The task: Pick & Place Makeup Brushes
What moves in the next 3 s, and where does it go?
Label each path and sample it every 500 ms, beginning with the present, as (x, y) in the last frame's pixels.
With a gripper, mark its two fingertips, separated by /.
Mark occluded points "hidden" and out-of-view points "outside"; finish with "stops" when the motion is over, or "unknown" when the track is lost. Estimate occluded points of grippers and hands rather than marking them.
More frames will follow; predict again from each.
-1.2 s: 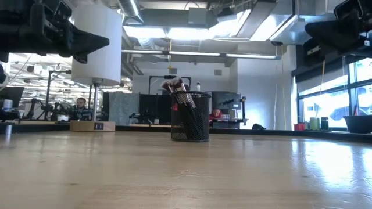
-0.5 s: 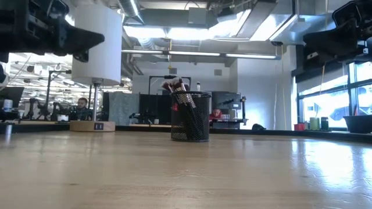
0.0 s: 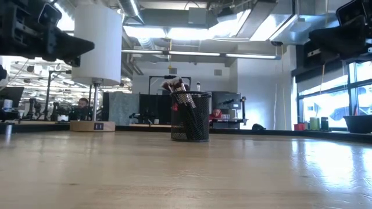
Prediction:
robot's left gripper: (94, 46)/(94, 46) (94, 54)/(94, 54) stops
robot's right gripper: (313, 35)/(311, 37) (315, 56)/(311, 57) stops

